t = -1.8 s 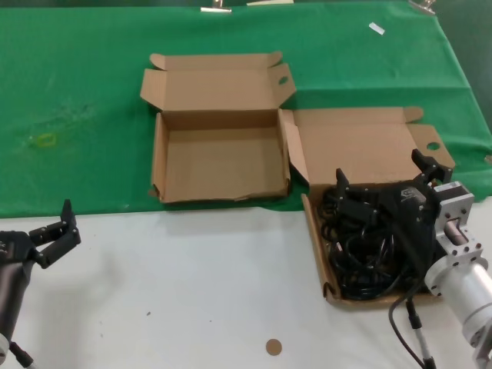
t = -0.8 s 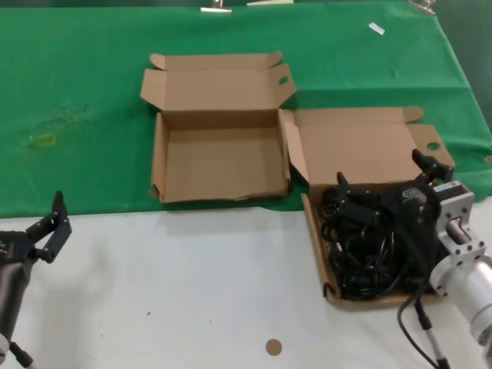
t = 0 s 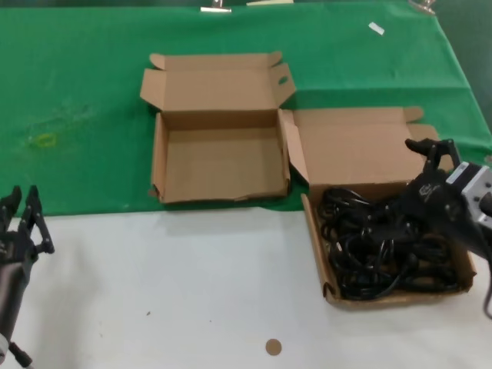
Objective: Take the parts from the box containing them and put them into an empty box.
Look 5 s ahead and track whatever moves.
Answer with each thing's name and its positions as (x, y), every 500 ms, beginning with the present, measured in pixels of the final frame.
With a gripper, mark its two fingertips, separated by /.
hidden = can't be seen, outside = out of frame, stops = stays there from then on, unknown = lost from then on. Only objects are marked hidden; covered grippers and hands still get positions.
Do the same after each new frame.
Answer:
black bundled power cord: (383, 234) (383, 234) (383, 234) (383, 234) (383, 234) (385, 234) (387, 229) (367, 194) (325, 163) (264, 149) (227, 144)
robot's right gripper: (355, 205)/(408, 146) (395, 260)/(411, 184) (421, 260)/(420, 183) (412, 256)/(400, 183) (403, 256)/(390, 197) (398, 247)/(390, 214) (399, 239)/(395, 224) (390, 210)/(387, 198) (341, 162)/(338, 150) (271, 150)/(268, 138) (240, 145)/(237, 134)

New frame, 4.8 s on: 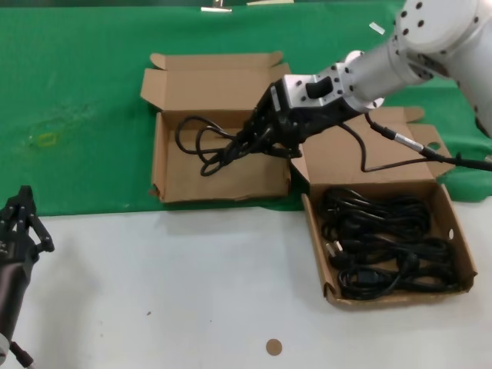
black bundled power cord: (233, 146) (223, 137) (216, 142) (210, 161) stops
robot's left gripper: (27, 191)/(32, 191) (27, 191)/(32, 191) (27, 191)/(32, 191) (27, 191)/(32, 191) (22, 192)/(37, 191) (10, 194)/(47, 192) outside/(60, 195) outside/(68, 199) stops
robot's right gripper: (247, 147)/(244, 136) (235, 136)/(233, 125) (237, 137)/(233, 118) (242, 140)/(237, 106) (228, 158)/(227, 99) (217, 168)/(236, 102) (230, 169)/(271, 112) (270, 170)/(327, 129) (328, 174)/(398, 151) (343, 175)/(416, 156) (343, 175)/(416, 156)

